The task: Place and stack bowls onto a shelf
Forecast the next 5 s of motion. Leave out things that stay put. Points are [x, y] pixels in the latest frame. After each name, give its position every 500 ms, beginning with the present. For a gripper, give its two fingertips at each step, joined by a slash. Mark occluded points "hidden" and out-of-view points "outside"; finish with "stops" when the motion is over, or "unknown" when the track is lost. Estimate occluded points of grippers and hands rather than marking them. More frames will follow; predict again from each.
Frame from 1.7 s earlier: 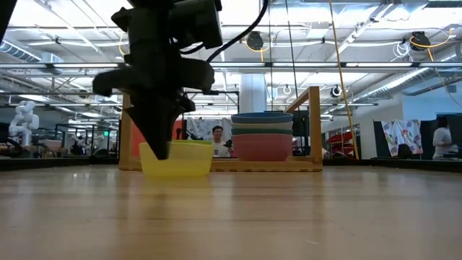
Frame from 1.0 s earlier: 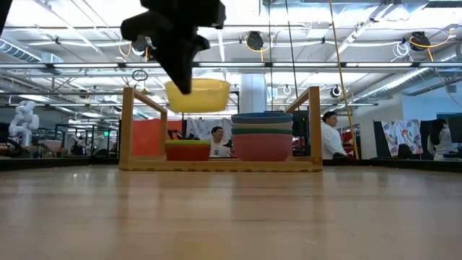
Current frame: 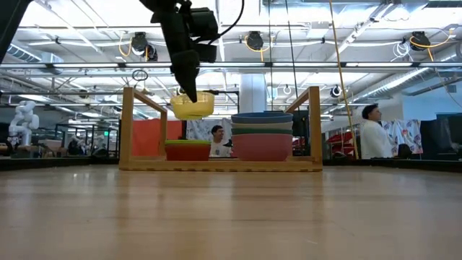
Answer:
translucent yellow bowl: [193, 105] [191, 124] [184, 139] [184, 144] [187, 147] stops
robot's left gripper: [195, 102]/[195, 102] [195, 119]/[195, 119] [181, 139]/[181, 139] [202, 133]/[203, 133] [212, 109]/[213, 108] [229, 38]/[229, 36] outside outside outside outside outside

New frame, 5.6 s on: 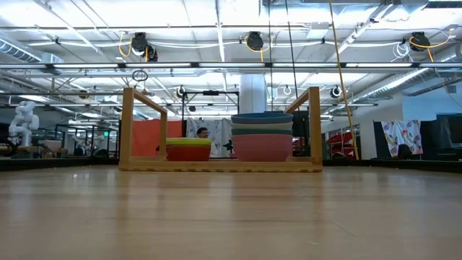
robot's left gripper: outside outside outside [76, 2]/outside [85, 2]/outside [99, 43]/[94, 38] [106, 70]/[101, 67] [107, 78]/[103, 75] [107, 79]/[102, 76] [106, 85]/[101, 83] [107, 85]/[102, 83]
robot's right gripper: outside outside outside outside [379, 3]/[376, 12] [370, 16]/[366, 24] [359, 28]/[356, 35] [357, 32]/[353, 39] [354, 45]/[350, 52] [352, 60]/[348, 66] [352, 69]/[349, 75]

